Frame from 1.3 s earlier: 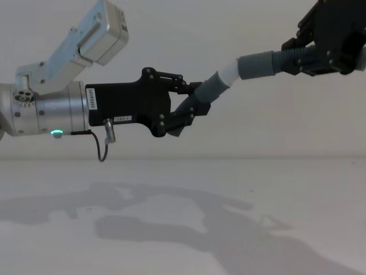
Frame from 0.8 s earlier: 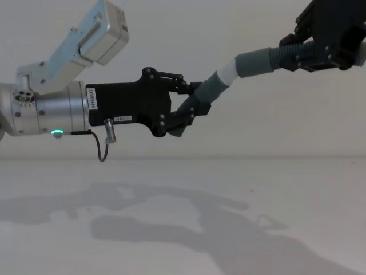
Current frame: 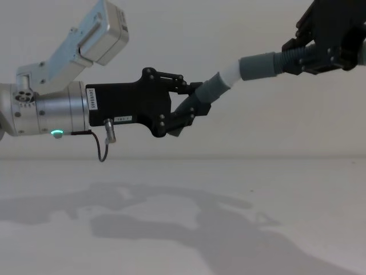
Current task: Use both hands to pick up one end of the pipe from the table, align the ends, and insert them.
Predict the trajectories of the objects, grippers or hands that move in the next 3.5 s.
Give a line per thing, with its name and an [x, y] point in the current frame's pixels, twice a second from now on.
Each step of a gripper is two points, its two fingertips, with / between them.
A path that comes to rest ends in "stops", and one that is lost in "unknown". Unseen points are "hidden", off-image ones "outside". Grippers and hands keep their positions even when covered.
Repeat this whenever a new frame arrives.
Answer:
gray corrugated hose: [303, 60] [301, 54] [300, 49] [299, 46] [299, 47] stops
robot's right gripper: [288, 68]/[286, 55] [287, 63]/[286, 49] [284, 60]/[282, 46] [282, 53]/[280, 40] [282, 58]/[280, 44] [283, 60]/[280, 47] stops

